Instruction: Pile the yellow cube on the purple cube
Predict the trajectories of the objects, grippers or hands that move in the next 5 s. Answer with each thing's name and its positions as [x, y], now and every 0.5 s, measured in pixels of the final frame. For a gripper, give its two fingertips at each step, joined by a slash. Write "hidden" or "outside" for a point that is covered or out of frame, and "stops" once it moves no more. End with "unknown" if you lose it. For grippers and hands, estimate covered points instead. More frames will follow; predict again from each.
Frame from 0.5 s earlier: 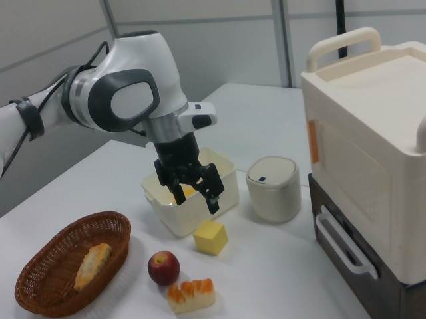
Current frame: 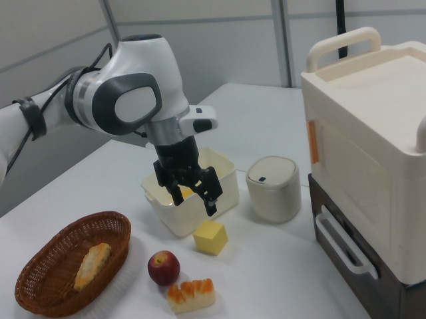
yellow cube: [210, 238] [210, 238] [210, 238] [211, 238] [211, 238] [212, 238] [217, 233] [228, 218] hidden hidden hidden
gripper: [212, 213]/[182, 204] [208, 223]/[178, 210] [213, 229]/[186, 216] [219, 232]/[194, 220] [220, 236]/[196, 224] [221, 242]/[197, 230] [219, 238]/[203, 231] [233, 220]/[216, 212] [258, 224]/[239, 214] [275, 302]/[249, 287] outside

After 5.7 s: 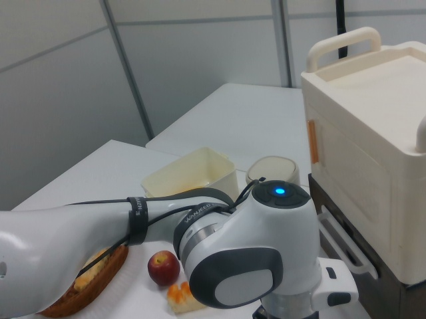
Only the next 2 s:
gripper: outside outside [285, 277]/[244, 261] [237, 220]/[199, 214] [210, 207]/[175, 204]

